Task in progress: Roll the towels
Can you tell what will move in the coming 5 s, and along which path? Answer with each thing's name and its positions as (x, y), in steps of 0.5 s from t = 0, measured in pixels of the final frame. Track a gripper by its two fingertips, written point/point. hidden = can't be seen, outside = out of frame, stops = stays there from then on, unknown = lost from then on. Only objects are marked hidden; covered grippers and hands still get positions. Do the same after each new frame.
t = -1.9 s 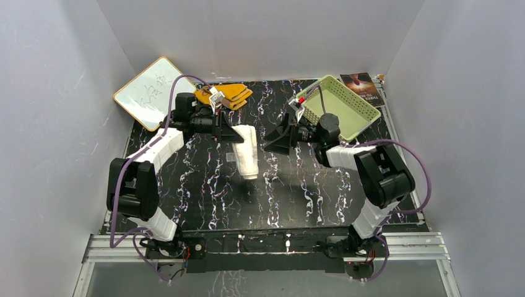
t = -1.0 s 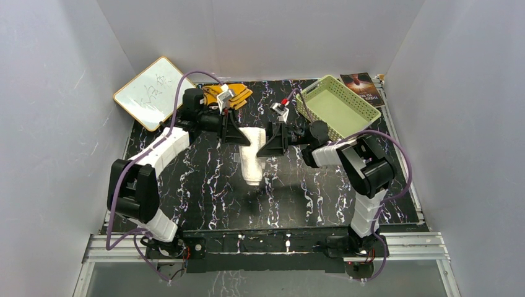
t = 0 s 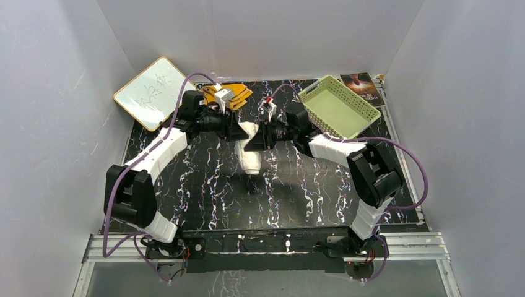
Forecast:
rolled white towel: (249, 148) (299, 99) (309, 97) (318, 95) stops
orange and brown bear towel: (226, 96) (226, 96) (226, 96) (226, 96) (226, 96) (226, 96) (226, 96) (225, 97) (224, 98) (256, 101) (264, 170)
robot's left gripper: (242, 131)/(248, 135) (198, 103)/(214, 101) (199, 112)/(216, 111) (199, 117)/(216, 115) (201, 121)/(217, 119) (199, 116)/(217, 111) (223, 92)/(241, 95) (226, 94)/(244, 100) (233, 104)/(234, 104) (242, 87)/(243, 87) (215, 159)/(228, 160)
robot's right gripper: (244, 148)/(246, 147) (295, 99)/(298, 101) (318, 91)/(320, 95) (318, 90)/(322, 98) (314, 86)/(321, 104) (326, 91)/(340, 107) (326, 70)/(345, 78) (315, 72)/(337, 73) (300, 74)/(321, 68) (304, 75)/(326, 70) (290, 105)/(312, 101)

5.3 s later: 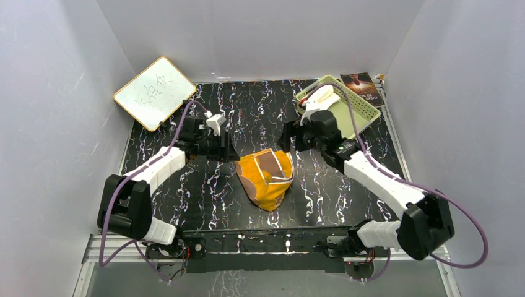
orange and brown bear towel: (266, 177) (266, 177) (266, 177) (266, 179) (264, 162) (227, 133) (206, 114) (252, 130) (249, 168) (246, 180) (245, 180)
robot's left gripper: (229, 157)/(240, 158) (240, 158)/(251, 161) (242, 150)/(251, 154) (248, 159)/(257, 164) (246, 163)/(246, 164) (178, 83)/(179, 83) (205, 82)/(205, 82) (243, 83)/(244, 84) (215, 137)/(216, 138) (213, 148)/(213, 148) (203, 152)/(204, 152)
robot's right gripper: (278, 141)/(297, 137) (268, 160)/(280, 158) (267, 160)/(278, 157) (270, 160)/(276, 158) (274, 157)/(275, 156) (301, 81)/(303, 82) (293, 106)/(296, 106) (291, 106)/(309, 106) (284, 136)/(303, 136) (279, 176)/(296, 171) (278, 176)/(295, 170)

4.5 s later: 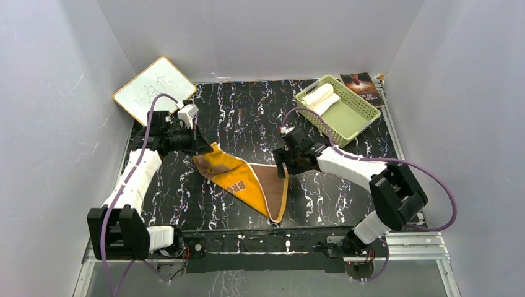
orange and brown bear towel: (246, 180) (245, 180) (266, 154) (269, 153) (269, 153) (270, 153) (262, 136) (246, 120) (247, 124) (257, 159) (266, 188)
robot's left gripper: (212, 149)/(213, 149) (202, 152)/(202, 152) (206, 138)/(208, 138) (206, 156)/(217, 155) (219, 158)/(232, 155) (225, 160)/(228, 160) (201, 132)/(202, 132) (182, 97)/(184, 96) (169, 85)/(171, 86) (195, 151)/(203, 148) (199, 134)/(201, 133)
robot's right gripper: (279, 176)/(297, 171) (278, 174)/(294, 168) (292, 135)/(308, 135) (298, 134)/(315, 135) (297, 136)/(314, 136) (297, 136)/(314, 136) (303, 137)/(304, 137) (309, 103)/(311, 103) (324, 93)/(326, 93) (310, 138)/(311, 139) (303, 122)/(315, 124)

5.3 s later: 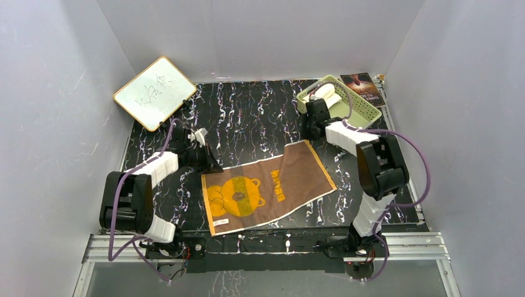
orange and brown bear towel: (266, 188) (266, 188) (254, 176) (245, 166) (245, 166) (245, 166) (245, 166) (245, 164) (245, 162) (245, 159) (245, 156)
robot's left gripper: (222, 170)/(223, 170) (212, 173)/(213, 173) (200, 158)/(201, 158) (191, 141)/(194, 140) (177, 142)/(183, 140) (183, 147)/(189, 145) (185, 145)/(186, 144) (185, 145)/(186, 144) (185, 144)/(186, 144) (180, 120)/(181, 120) (183, 135)/(183, 135)
robot's right gripper: (303, 136)/(304, 136) (299, 142)/(300, 142) (298, 141)/(300, 141) (294, 134)/(300, 134) (296, 128)/(306, 129) (298, 133)/(309, 133) (300, 136)/(310, 136) (301, 134)/(309, 133) (302, 133)/(303, 133) (299, 111)/(301, 111) (307, 122)/(308, 122)

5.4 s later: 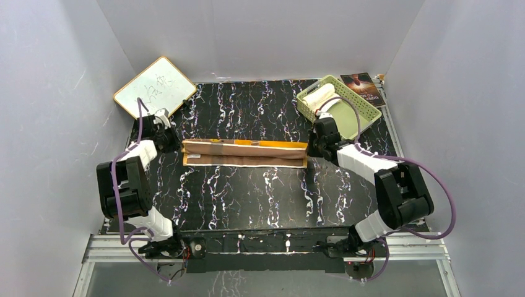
orange and brown bear towel: (245, 153) (246, 155) (246, 156) (244, 156) (242, 156) (245, 155) (247, 155) (231, 156) (215, 153) (210, 153) (210, 152)
robot's left gripper: (182, 146)/(182, 145) (168, 140)/(178, 136) (190, 145)/(192, 144) (180, 158)/(191, 153) (175, 154)/(187, 150) (178, 154)/(188, 151) (196, 158)/(197, 157) (170, 150)/(170, 150) (165, 137)/(166, 137) stops
robot's right gripper: (308, 150)/(309, 150) (307, 144)/(321, 145) (294, 149)/(295, 149) (292, 156)/(293, 156) (290, 158)/(292, 158) (295, 154)/(297, 154) (295, 154)/(297, 154) (288, 154)/(306, 156) (291, 155)/(310, 157) (268, 146)/(283, 144) (257, 160)/(258, 159)

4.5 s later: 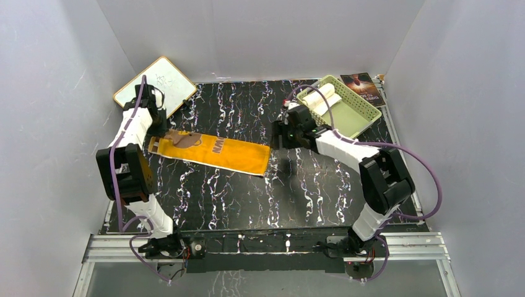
orange and brown bear towel: (210, 153) (210, 152) (224, 153) (244, 155) (250, 154) (248, 155) (235, 155) (213, 156) (227, 151) (230, 153) (233, 154)
robot's left gripper: (162, 136)/(163, 136) (163, 134)/(164, 134) (150, 133)/(162, 131) (177, 152)/(192, 146) (189, 154)/(201, 148) (199, 160)/(200, 159) (172, 150)/(173, 150) (163, 143)/(164, 143) (223, 133)/(223, 133) (239, 151)/(240, 151) (247, 153)/(248, 153)
robot's right gripper: (271, 146)/(287, 145) (256, 159)/(258, 159) (272, 163)/(274, 163) (301, 158)/(302, 158) (300, 158)/(302, 158) (299, 158)/(300, 158) (281, 157)/(294, 158) (283, 157)/(298, 157) (283, 157)/(300, 157) stops

